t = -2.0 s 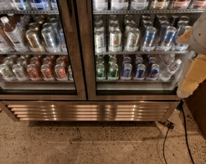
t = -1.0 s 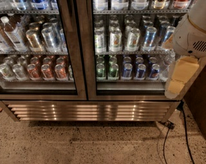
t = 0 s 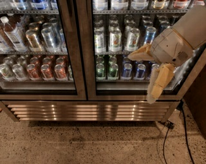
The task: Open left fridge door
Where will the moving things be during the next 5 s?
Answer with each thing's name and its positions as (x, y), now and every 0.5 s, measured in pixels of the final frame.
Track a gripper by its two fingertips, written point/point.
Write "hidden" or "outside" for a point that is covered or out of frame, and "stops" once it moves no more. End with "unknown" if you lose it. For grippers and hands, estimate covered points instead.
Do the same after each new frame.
robot gripper: (128, 57)/(150, 102) (123, 57)/(149, 102) (118, 58)/(147, 102) (118, 56)/(145, 101) (118, 54)/(144, 100) (119, 52)/(140, 100) (119, 50)/(134, 101) (118, 50)/(133, 101) (116, 50)/(134, 100) (116, 49)/(135, 99) (116, 49)/(136, 98)

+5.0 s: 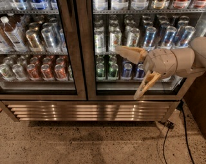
steel-framed glass fridge door: (40, 51) (40, 51) (40, 51) (40, 51) (40, 51) (40, 51) (40, 51) (47, 50) (53, 49) (47, 54) (66, 51)
robot gripper: (116, 49)/(136, 98) (116, 48)/(136, 97) (116, 45)/(136, 96) (115, 41)/(136, 93) (114, 38)/(132, 93) (114, 39)/(132, 93) (113, 42)/(132, 92) (114, 42)/(132, 91) stops

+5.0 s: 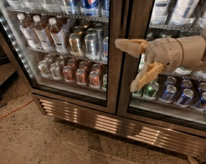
steel-framed glass fridge door: (66, 51) (55, 55) (51, 57) stops
robot gripper: (116, 43)/(132, 91) (115, 43)/(132, 90) (113, 40)/(129, 87) (109, 35)/(125, 81) (103, 29)/(118, 75) (104, 29)/(113, 75) (105, 29)/(111, 75) (89, 23)/(90, 69) (86, 21)/(85, 66) (90, 20)/(89, 65) (95, 19)/(93, 63)

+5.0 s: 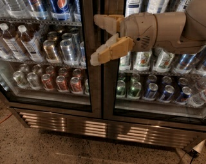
steel-framed glass fridge door: (51, 57) (51, 57) (51, 57) (54, 56) (63, 54) (62, 54) (51, 58) (46, 64) (70, 58) (62, 61) (58, 55)
robot gripper: (95, 19)/(93, 63) (95, 29)/(90, 71) (94, 27)/(89, 69) (94, 21)/(89, 63) (96, 21)/(90, 62) (92, 23)/(84, 51) (82, 37)/(82, 42) (85, 37)/(83, 48) (96, 33)/(89, 63) (85, 37)/(83, 48) (81, 38)/(81, 43)

